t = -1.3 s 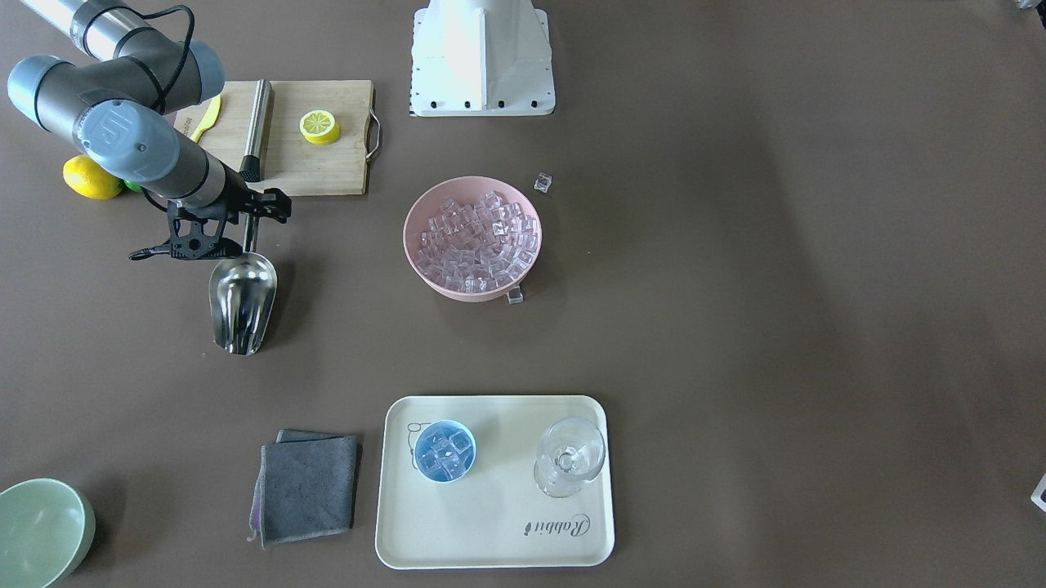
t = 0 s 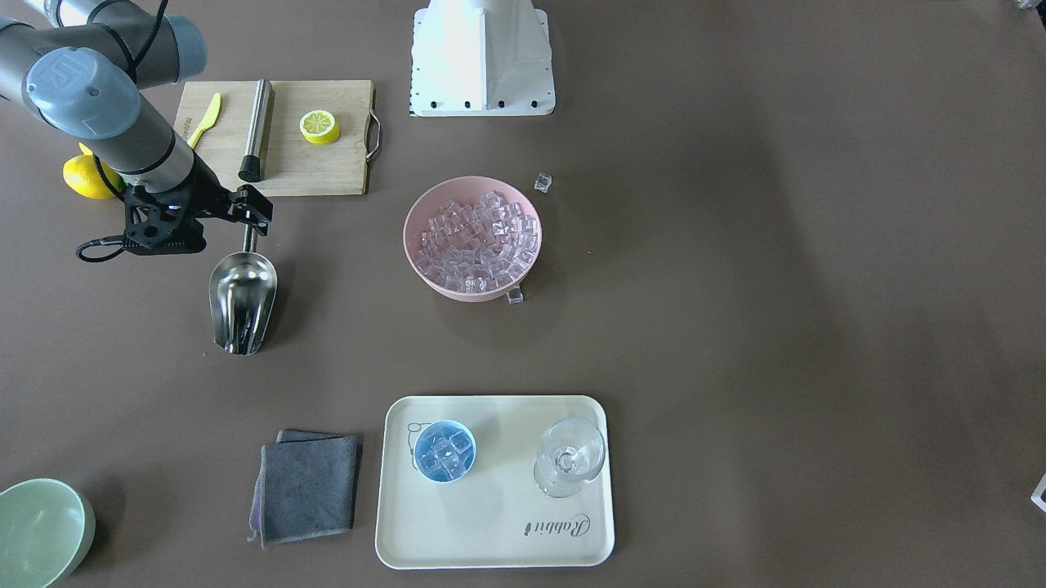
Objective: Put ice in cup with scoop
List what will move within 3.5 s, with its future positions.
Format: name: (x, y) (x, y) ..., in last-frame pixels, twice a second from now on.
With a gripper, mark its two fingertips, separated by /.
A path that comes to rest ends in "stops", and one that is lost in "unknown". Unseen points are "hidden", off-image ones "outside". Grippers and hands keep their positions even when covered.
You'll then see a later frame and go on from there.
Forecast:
robot's right gripper: (263, 232)/(204, 234) (177, 239)/(110, 245) outside outside outside stops

